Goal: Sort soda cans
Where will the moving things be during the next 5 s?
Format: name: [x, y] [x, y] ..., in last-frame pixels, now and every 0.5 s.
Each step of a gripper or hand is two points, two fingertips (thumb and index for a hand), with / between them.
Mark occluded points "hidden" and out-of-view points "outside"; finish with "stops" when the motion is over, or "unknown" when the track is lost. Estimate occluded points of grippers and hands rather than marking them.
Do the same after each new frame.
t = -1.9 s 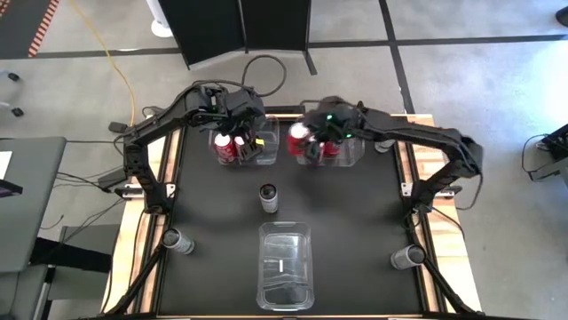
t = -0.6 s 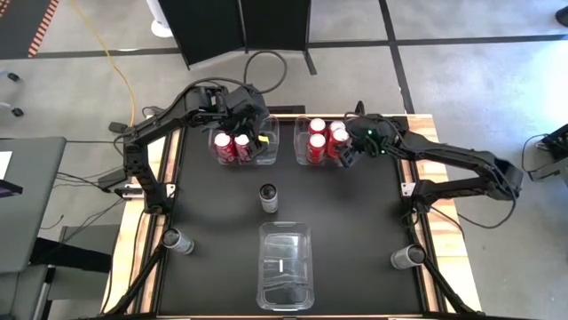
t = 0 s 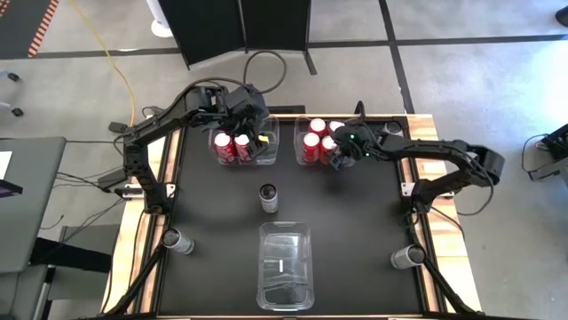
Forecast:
silver soda can: [269, 198] [269, 198] [269, 198] [269, 198] [269, 198] [270, 196] [278, 206] [280, 234] hidden hidden hidden
robot's left gripper: [257, 119]/[266, 139] [253, 131]/[260, 152] [272, 173]/[274, 195] [269, 182]/[272, 204] [269, 180]/[274, 201] [269, 182]/[272, 196] [276, 184]/[275, 202] [277, 219]/[275, 238] [280, 225]/[279, 244] [282, 228]/[282, 246] [286, 226]/[286, 245]
robot's right gripper: [322, 153]/[331, 141] [325, 149]/[336, 136] [337, 138]/[347, 126] [335, 152]/[343, 138] [335, 153]/[343, 140] [336, 156]/[343, 143] [338, 168]/[344, 154] [337, 164]/[344, 151] [333, 181]/[339, 170] [337, 199]/[342, 188] [341, 207]/[347, 195]

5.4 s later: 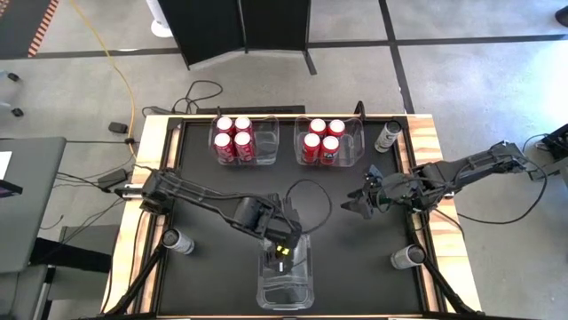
silver soda can: [408, 257] [408, 257] [408, 257] [408, 257] [408, 257] [408, 257] [408, 257] [408, 257] [394, 252] [360, 241] [325, 229]
robot's left gripper: [283, 218]/[286, 244] [274, 187]/[282, 215] [253, 183]/[265, 210] [267, 186]/[279, 214] [263, 193]/[274, 221] [255, 190]/[265, 218] [252, 189]/[262, 217] [252, 189]/[262, 217] [252, 190]/[263, 217] [253, 182]/[266, 209] [253, 183]/[267, 209]
robot's right gripper: [341, 207]/[347, 197] [356, 201]/[365, 191] [389, 233]/[402, 222] [413, 255]/[429, 243] [407, 257]/[424, 241] [409, 261]/[429, 246] [406, 261]/[428, 249] [405, 259]/[424, 248] [409, 259]/[423, 250] [381, 249]/[392, 238] [337, 227]/[342, 212]

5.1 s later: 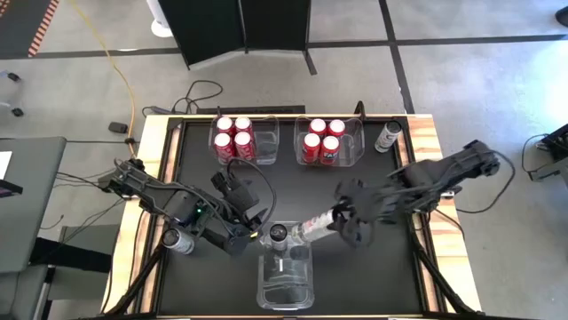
silver soda can: [319, 227] hidden hidden hidden hidden [298, 237] stops
robot's left gripper: [253, 182]/[267, 209] [245, 182]/[259, 206] [244, 178]/[260, 202] [245, 174]/[261, 198] [245, 173]/[261, 196] [246, 173]/[260, 197] [246, 173]/[260, 198] [246, 173]/[260, 198] [254, 157]/[267, 182] [253, 145]/[266, 169] [251, 150]/[262, 175]
robot's right gripper: [329, 229]/[333, 213] [310, 243]/[312, 225] [302, 246]/[301, 229] [301, 240]/[299, 218] [301, 238]/[300, 211] [314, 209]/[320, 181] [326, 136]/[346, 120] [360, 105]/[383, 95] [376, 116]/[399, 110] [376, 121]/[399, 116] [378, 124]/[401, 120]

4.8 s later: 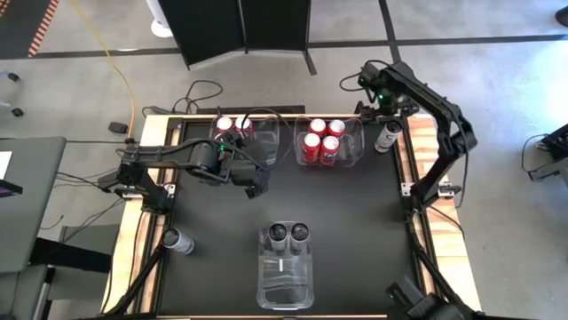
robot's left gripper: [251, 147]/[263, 171] [251, 157]/[262, 182] [251, 164]/[262, 190] [254, 164]/[267, 189] [253, 165]/[269, 188] [253, 165]/[268, 189] [262, 168]/[275, 193] [265, 168]/[278, 193] [260, 173]/[275, 198] [259, 167]/[272, 192] [256, 158]/[268, 183]
robot's right gripper: [378, 124]/[401, 120] [377, 124]/[400, 122] [371, 121]/[393, 117] [363, 117]/[384, 110] [331, 142]/[343, 129] [340, 204]/[332, 183] [363, 222]/[366, 204] [345, 198]/[361, 184] [358, 133]/[378, 129] [380, 118]/[400, 122] [382, 129]/[398, 138]

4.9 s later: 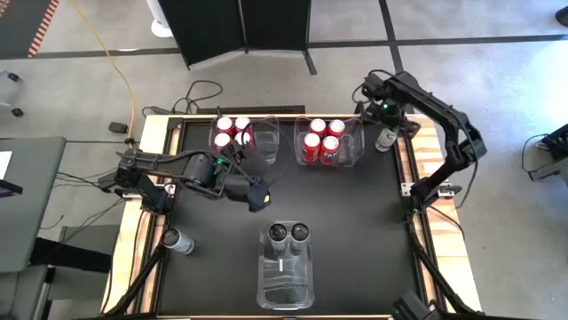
silver soda can: [388, 137] [388, 135] [388, 135] [384, 138] [378, 146] [366, 168] hidden hidden hidden [336, 229] [335, 253]
passer-by's hand: outside outside outside outside outside outside outside outside outside [515, 119]/[513, 129] [484, 51]/[481, 59]
robot's left gripper: [257, 158]/[270, 183] [254, 158]/[267, 183] [254, 158]/[266, 183] [253, 156]/[265, 181] [253, 158]/[266, 183] [253, 157]/[267, 180] [257, 163]/[271, 187] [255, 178]/[270, 202] [249, 174]/[265, 197] [241, 170]/[261, 189] [243, 192]/[262, 211]
robot's right gripper: [384, 128]/[400, 136] [384, 124]/[400, 133] [386, 121]/[401, 130] [383, 123]/[396, 129] [378, 132]/[393, 134] [364, 157]/[380, 156] [350, 192]/[364, 184] [346, 205]/[360, 195] [344, 199]/[355, 186] [344, 227]/[344, 207] [339, 267]/[334, 245]

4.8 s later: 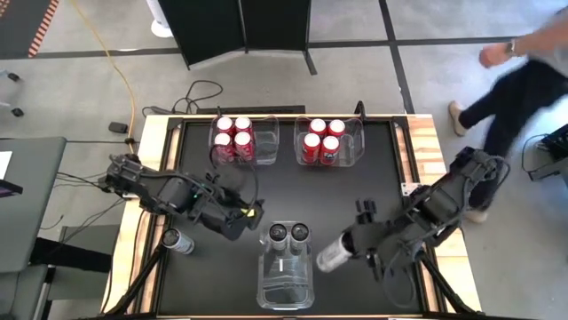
silver soda can: [335, 253] hidden hidden hidden [296, 254] hidden hidden hidden hidden hidden hidden
robot's left gripper: [242, 181]/[262, 198] [231, 217]/[248, 239] [212, 248]/[224, 274] [205, 261]/[215, 288] [196, 270]/[201, 300] [195, 271]/[206, 298] [167, 281]/[180, 306] [168, 280]/[183, 304] [185, 263]/[203, 283] [192, 235]/[193, 263] [171, 222]/[174, 247]
robot's right gripper: [350, 251]/[345, 230] [316, 271]/[313, 251] [307, 269]/[306, 250] [307, 265]/[306, 246] [311, 266]/[308, 240] [297, 290]/[289, 260] [286, 270]/[284, 249] [294, 270]/[290, 250] [278, 277]/[273, 254] [283, 279]/[278, 255] [285, 284]/[280, 260]

